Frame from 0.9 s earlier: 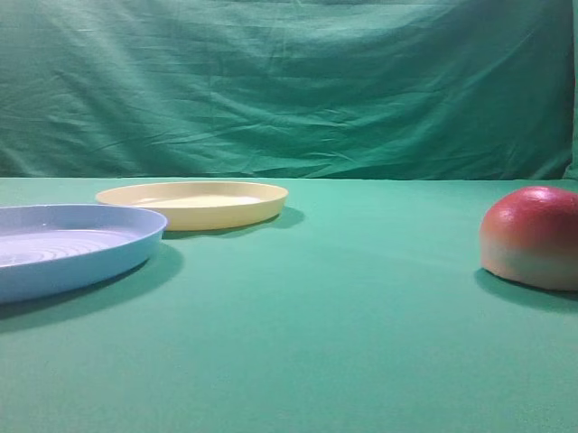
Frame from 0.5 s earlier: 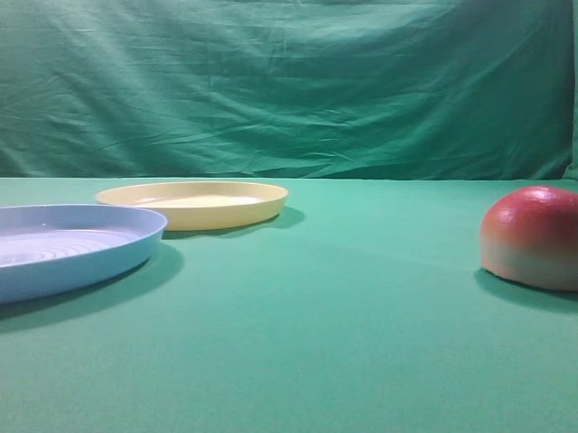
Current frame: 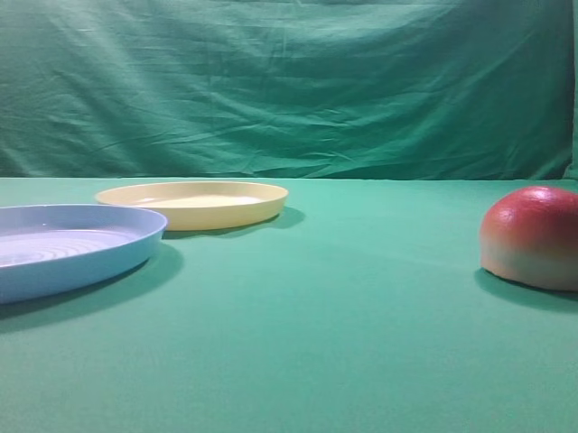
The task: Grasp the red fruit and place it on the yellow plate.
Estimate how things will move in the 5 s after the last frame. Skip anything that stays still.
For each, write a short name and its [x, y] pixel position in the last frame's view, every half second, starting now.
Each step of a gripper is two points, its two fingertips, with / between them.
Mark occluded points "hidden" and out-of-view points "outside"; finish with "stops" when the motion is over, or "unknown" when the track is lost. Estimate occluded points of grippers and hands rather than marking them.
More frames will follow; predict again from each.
red fruit: [536, 238] [536, 238] [536, 238] [536, 238] [536, 238] [536, 238] [536, 238] [536, 238] [536, 238] [503, 179] [352, 63]
black robot gripper: outside outside outside outside outside outside outside [512, 166]/[576, 158] [501, 243]/[573, 229] [471, 214]/[534, 199] [329, 84]/[380, 69]

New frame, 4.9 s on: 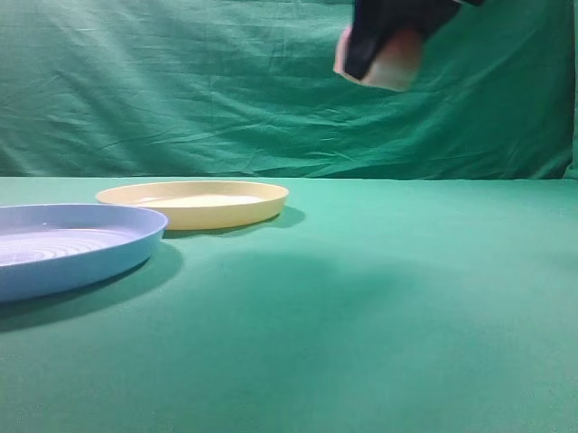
red fruit: [378, 53] [216, 112] [190, 182] [187, 184] stops
black robot gripper: [354, 76]/[406, 60] [196, 130]/[241, 117] [154, 173]/[232, 163] outside outside outside outside outside outside outside outside

